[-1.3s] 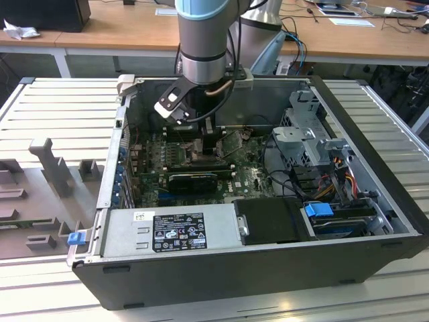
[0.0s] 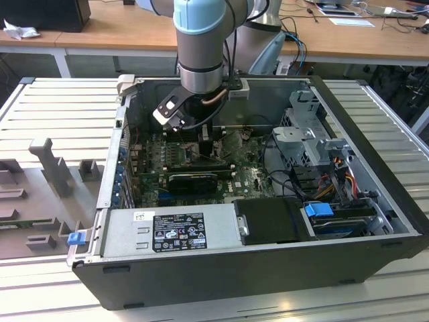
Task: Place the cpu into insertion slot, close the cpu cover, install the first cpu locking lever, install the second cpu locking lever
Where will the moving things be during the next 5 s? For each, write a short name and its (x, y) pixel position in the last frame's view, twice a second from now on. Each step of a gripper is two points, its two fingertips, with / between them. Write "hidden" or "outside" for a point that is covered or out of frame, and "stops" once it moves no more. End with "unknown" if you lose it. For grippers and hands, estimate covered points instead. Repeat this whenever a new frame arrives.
gripper: (205, 160)/(203, 146) (205, 160)/(203, 145) (205, 160)/(203, 145) (205, 159)/(203, 143) (205, 155)/(204, 145) (205, 151)/(204, 149) (205, 148)/(205, 148) (205, 147)/(205, 147) (207, 148)/(207, 147) (207, 145)/(207, 145) (207, 140)/(207, 140)

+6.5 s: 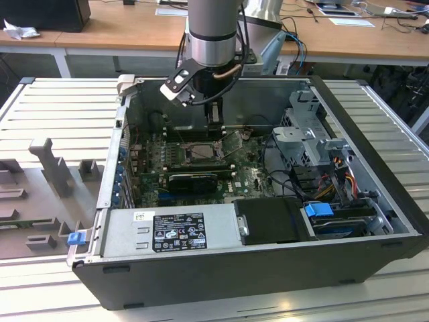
gripper: (213, 136)/(213, 136) (213, 134)/(213, 134) (216, 132)/(216, 132) (225, 132)/(225, 132) (227, 132)/(227, 132) (228, 132)/(228, 132) (230, 132)/(230, 132) (238, 132)/(238, 132) (248, 134)/(248, 134) (250, 138)/(250, 138) (243, 139)/(243, 139)

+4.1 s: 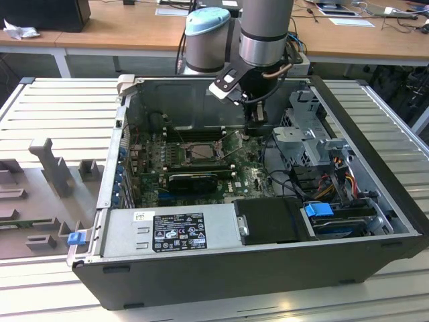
metal CPU socket cover: (231, 142) (226, 141) (223, 140) (222, 140) (221, 140) stops
gripper: (249, 135)/(249, 135) (249, 139)/(249, 139) (242, 139)/(242, 139) (239, 139)/(239, 139) (239, 139)/(239, 139) (238, 139)/(238, 139) (238, 139)/(238, 139) (237, 139)/(237, 139) (237, 139)/(237, 139) stops

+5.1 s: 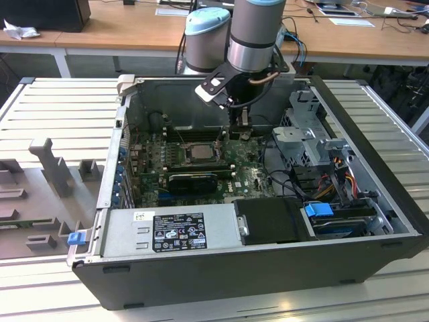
metal CPU socket cover: (218, 140) (208, 144) (203, 149) (203, 152) stops
gripper: (232, 139)/(232, 139) (221, 140)/(221, 140) (213, 143)/(213, 142) (207, 145)/(207, 145) (204, 145)/(204, 145) (203, 145)/(203, 145) (203, 144)/(203, 144) stops

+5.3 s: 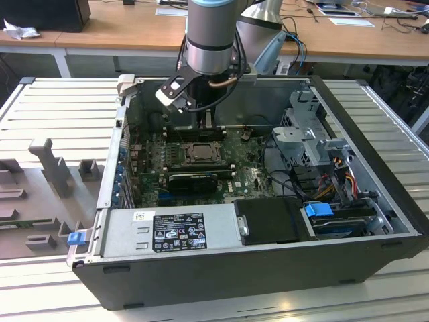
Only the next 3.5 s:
gripper: (203, 141)/(203, 141) (203, 140)/(203, 140) (203, 137)/(203, 136) (203, 133)/(203, 132) stops

